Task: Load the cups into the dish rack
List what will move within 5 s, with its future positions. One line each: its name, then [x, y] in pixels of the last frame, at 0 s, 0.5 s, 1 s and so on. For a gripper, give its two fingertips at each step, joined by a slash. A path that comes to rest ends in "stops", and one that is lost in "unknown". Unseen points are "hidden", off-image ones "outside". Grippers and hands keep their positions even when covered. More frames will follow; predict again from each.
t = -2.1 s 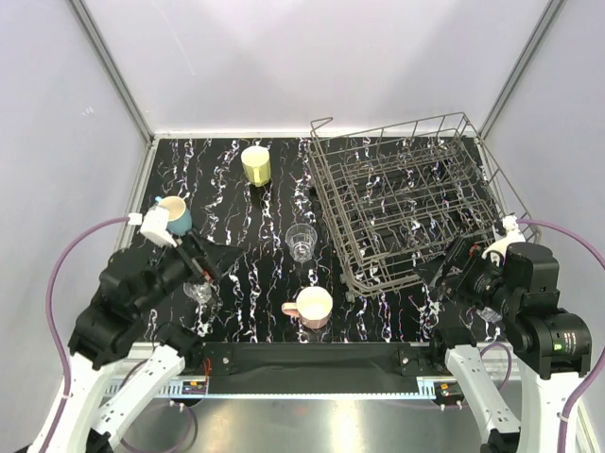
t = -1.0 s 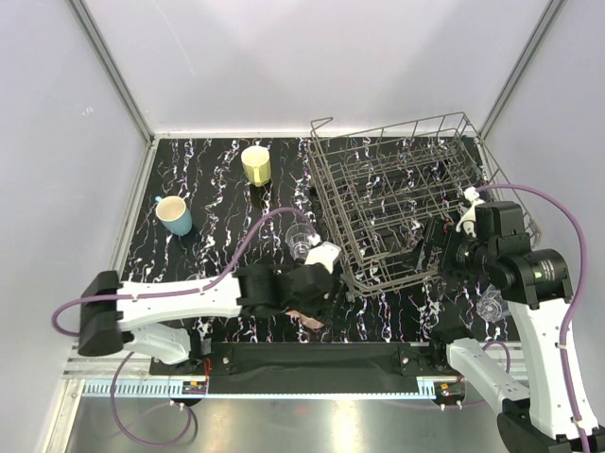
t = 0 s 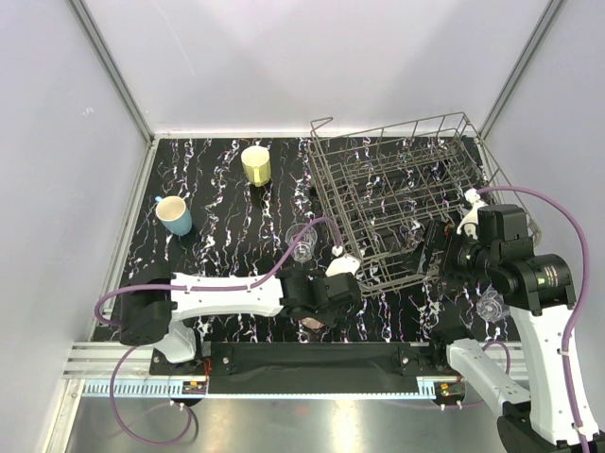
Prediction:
pink mug: [312, 308] [308, 295] [294, 252] [294, 213] [300, 182] [301, 176] [303, 180] [304, 182] [307, 185] [363, 160] [428, 144]
robot's left gripper: [326, 310]/[334, 315] [322, 310]/[323, 310] [297, 259]/[298, 260] [309, 186]/[309, 186] [292, 163]/[291, 162] [281, 165]/[279, 164] [284, 169]/[283, 168] [284, 171]/[283, 170] [299, 187]/[278, 166] [285, 224]/[277, 202] [258, 241]/[271, 229]
robot's right gripper: [404, 263]/[437, 271] [407, 263]/[440, 269] [399, 247]/[431, 250] [373, 224]/[390, 219] [349, 224]/[355, 209] [305, 221]/[312, 203] [297, 211]/[302, 199] [300, 209]/[301, 205] [304, 211]/[306, 209] [337, 200]/[341, 199] [423, 154]/[428, 155]

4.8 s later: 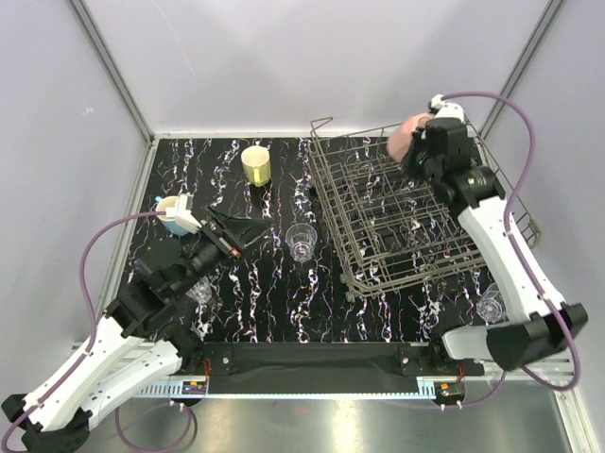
pink mug: [410, 138] [464, 156] [459, 162] [454, 171] [452, 177] [451, 178] [451, 178] hidden hidden hidden hidden
robot's left gripper: [263, 237]/[272, 222] [258, 249]/[275, 242] [253, 256]/[272, 252] [249, 256]/[270, 253] [243, 259]/[266, 255] [228, 260]/[251, 256] [231, 260]/[258, 253] [226, 205]/[258, 199] [229, 156]/[252, 150] [232, 161]/[251, 158] [229, 167]/[244, 163]
robot's right gripper: [404, 160]/[409, 161] [461, 167]/[465, 169] [454, 172]/[458, 174] [450, 182]/[454, 183] [443, 189]/[447, 190] [435, 184]/[458, 193] [421, 180]/[452, 192] [405, 183]/[433, 197] [399, 185]/[426, 197] [397, 185]/[423, 196] [395, 185]/[420, 196]

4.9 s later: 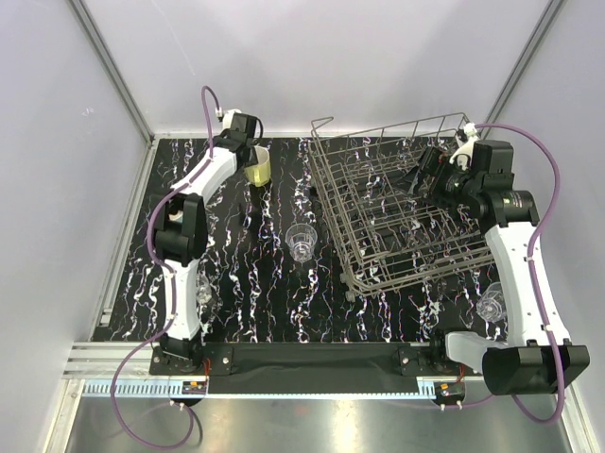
yellow mug: [256, 165] [257, 165] [251, 162] [266, 185] [277, 199] [288, 199] [290, 196] [288, 194] [287, 195] [335, 185] [412, 158]
robot's left gripper: [229, 166]/[245, 162] [243, 162]/[244, 162] [234, 159]/[235, 159] [250, 178]/[251, 178] [257, 190]/[257, 189] [283, 199]/[283, 199] [282, 194]/[282, 193] [275, 193]/[275, 193] [279, 197]/[277, 192] [243, 225]/[251, 213] [224, 241]/[240, 230]
robot's right gripper: [395, 185]/[421, 196] [393, 186]/[418, 197] [360, 193]/[381, 199] [291, 231]/[305, 221] [282, 237]/[292, 223] [276, 224]/[283, 215] [275, 222]/[283, 217] [275, 221]/[279, 219] [276, 223]/[277, 222] [322, 214]/[326, 213] [418, 179]/[422, 180]

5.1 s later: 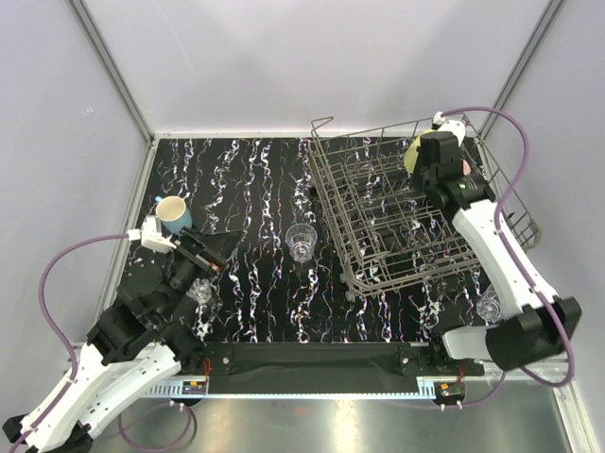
yellow mug: [423, 154] [419, 164] [413, 174] [408, 187] [407, 190] stops
robot's left gripper: [226, 242]/[241, 231] [239, 247]/[254, 236] [240, 248]/[256, 237] [246, 250]/[262, 238] [247, 253]/[265, 241] [249, 253]/[267, 241] [243, 245]/[267, 233] [208, 204]/[239, 187] [176, 204]/[206, 185] [167, 206]/[193, 192] [168, 214]/[190, 201]
robot's right gripper: [419, 176]/[424, 177] [417, 183]/[421, 184] [410, 189]/[413, 190] [405, 201]/[408, 201] [401, 200]/[406, 201] [396, 193]/[418, 198] [400, 173]/[429, 181] [397, 185]/[427, 192] [398, 192]/[428, 197] [396, 193]/[426, 198] [390, 195]/[419, 200]

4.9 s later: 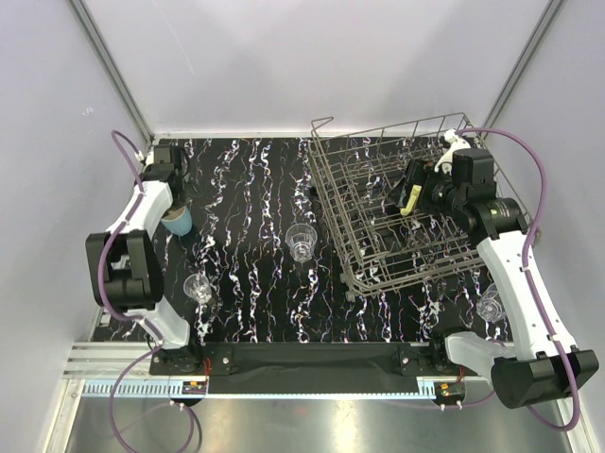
light blue mug: [175, 216] [177, 218] [181, 218] [230, 190] [278, 193] [305, 210] [312, 217] [313, 219] [312, 219] [315, 223] [341, 204]
robot's left gripper: [168, 213]/[191, 200] [176, 214]/[184, 209] [191, 209]/[192, 208] [236, 185]/[237, 184] [283, 191]/[284, 192] [301, 221]/[300, 222] [303, 225]/[303, 227] [303, 227]/[302, 228] [302, 227]/[301, 228] [308, 221]/[300, 232] [294, 190]/[301, 204]
robot's right gripper: [391, 195]/[420, 200] [384, 192]/[411, 198] [383, 190]/[410, 198] [377, 187]/[401, 197] [353, 188]/[373, 195] [333, 194]/[352, 190] [330, 200]/[340, 190] [307, 203]/[311, 195] [298, 193]/[299, 192] [301, 196]/[302, 195] [333, 174]/[336, 174]

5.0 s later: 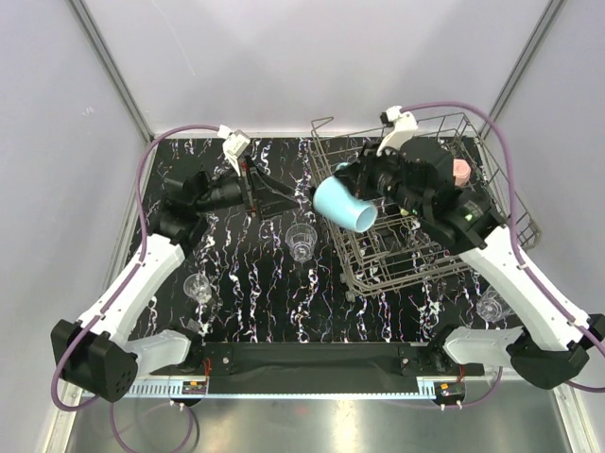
light blue mug: [344, 202] [404, 191] [415, 209] [407, 227] [400, 235] [398, 243] [398, 247] stops
robot's left gripper: [291, 190]/[300, 202] [243, 186]/[266, 188] [235, 183]/[260, 185] [237, 184]/[262, 186] [239, 188]/[264, 189] [244, 191]/[268, 192] [250, 193]/[272, 194] [254, 194]/[275, 195] [274, 214]/[293, 217] [276, 231]/[292, 235] [286, 239]/[286, 239]
robot's right gripper: [338, 172]/[341, 171] [430, 154]/[434, 154] [410, 189]/[413, 189] [404, 219]/[407, 219] [398, 220]/[401, 220] [395, 231]/[398, 231] [389, 234]/[400, 234] [386, 227]/[410, 227] [401, 191]/[433, 196] [411, 188]/[446, 193] [415, 190]/[451, 195]

